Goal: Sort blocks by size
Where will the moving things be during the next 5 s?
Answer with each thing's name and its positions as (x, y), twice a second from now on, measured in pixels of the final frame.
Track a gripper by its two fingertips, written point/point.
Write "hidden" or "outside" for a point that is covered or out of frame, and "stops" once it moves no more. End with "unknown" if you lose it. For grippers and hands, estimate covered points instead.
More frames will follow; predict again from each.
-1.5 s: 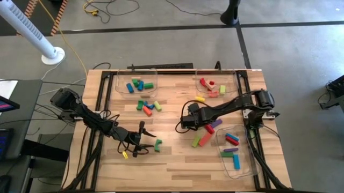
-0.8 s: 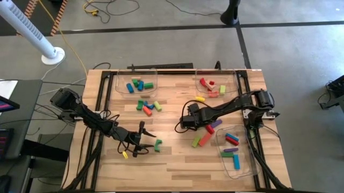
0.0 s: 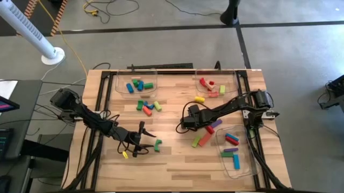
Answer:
green flat rectangular block: hidden hidden (179, 128) (171, 138) (165, 147) (164, 152) (164, 152) (164, 152) (164, 153) (164, 152) (164, 147)
robot's left gripper: (156, 138)/(154, 146) (156, 138)/(154, 146) (157, 137)/(155, 145) (162, 144)/(159, 151) (163, 148)/(160, 153) (162, 148)/(161, 152) (162, 150)/(161, 152) (161, 151)/(161, 152) (161, 151)/(161, 152) (162, 149)/(161, 151) (163, 142)/(162, 144)
robot's right gripper: (189, 119)/(197, 116) (191, 119)/(195, 118) (184, 130)/(187, 128) (170, 148)/(172, 144) (165, 153)/(168, 148) (164, 155)/(166, 151) (164, 156)/(166, 152) (164, 156)/(166, 152) (168, 160)/(170, 152) (175, 159)/(177, 150) (182, 147)/(184, 138)

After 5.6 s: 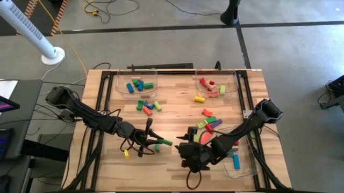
green flat rectangular block: (165, 142) (166, 142) (166, 140) (166, 140) (169, 142) (184, 145) (209, 150) (221, 158) hidden hidden hidden
robot's left gripper: (163, 140)/(163, 142) (164, 140)/(163, 142) (164, 139)/(164, 141) (164, 139)/(164, 141) (164, 139)/(163, 143) (163, 140)/(160, 148) (158, 147)/(154, 155) stops
robot's right gripper: (175, 146)/(177, 137) (170, 144)/(171, 135) (168, 142)/(169, 135) (168, 140)/(169, 137) (171, 143)/(172, 140) (187, 146)/(188, 142) (215, 150)/(216, 147) (230, 163)/(231, 160) (244, 170)/(245, 167) (247, 166)/(249, 163) (245, 166)/(247, 162)

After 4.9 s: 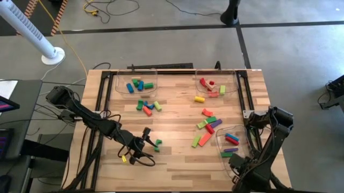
green arch block: (158, 145) (158, 145) (158, 145) (158, 145) (158, 145) (158, 145) (158, 146) (158, 148) (157, 151) (151, 162) (149, 167)
robot's left gripper: (157, 148)/(153, 156) (157, 148)/(153, 156) (157, 148)/(153, 156) (157, 148)/(153, 156) (156, 150)/(151, 157) (160, 148)/(156, 154) (160, 146)/(156, 151) (159, 147)/(157, 148) (158, 158)/(156, 159) (146, 173)/(143, 174) (146, 173)/(143, 175)
robot's right gripper: (245, 166)/(247, 162) (244, 166)/(247, 161) (242, 167)/(247, 159) (231, 158)/(235, 151) (219, 149)/(223, 142) (201, 149)/(204, 141) (199, 149)/(201, 140) (198, 149)/(201, 141) (191, 149)/(193, 140) (174, 158)/(174, 148) (163, 166)/(161, 154)

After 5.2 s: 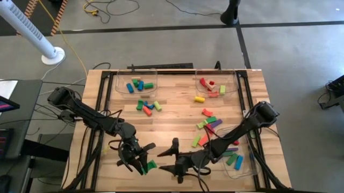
green arch block: (149, 167) (149, 167) (148, 168) (148, 168) (149, 169) (150, 168) (167, 149) (183, 129) (197, 109) (209, 90) hidden
robot's left gripper: (146, 173)/(143, 175) (146, 173)/(143, 175) (146, 173)/(143, 175) (145, 174)/(142, 176) (146, 174)/(142, 175) (149, 171)/(144, 175) (152, 169)/(147, 172) (155, 162)/(150, 166) stops
robot's right gripper: (159, 168)/(158, 156) (156, 171)/(153, 159) (154, 172)/(150, 160) (151, 171)/(149, 161) (152, 170)/(150, 163) (154, 170)/(152, 163) (168, 158)/(167, 151) (184, 135)/(185, 129) (196, 109)/(198, 103) (210, 92)/(213, 87) (217, 85)/(221, 81)

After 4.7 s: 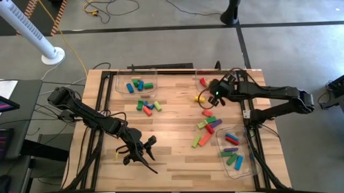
robot's right gripper: (213, 89)/(216, 84) (220, 85)/(224, 81) (221, 85)/(225, 82) (219, 86)/(223, 82) (219, 85)/(223, 82) (218, 86)/(224, 81) (216, 87)/(222, 82) (207, 109)/(212, 102) (200, 139)/(201, 129) (197, 142)/(198, 133) (198, 145)/(198, 135)

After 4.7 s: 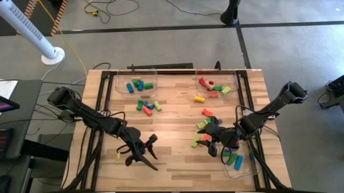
robot's left gripper: (156, 160)/(151, 165) (161, 158)/(157, 163) stops
robot's right gripper: (196, 142)/(197, 132) (196, 140)/(198, 130) (199, 119)/(204, 113) (206, 124)/(211, 118) (208, 129)/(213, 122) (206, 130)/(212, 124) (208, 129)/(211, 125) (207, 130)/(210, 127) (204, 132)/(207, 128) (202, 132)/(205, 128) (201, 134)/(204, 129)

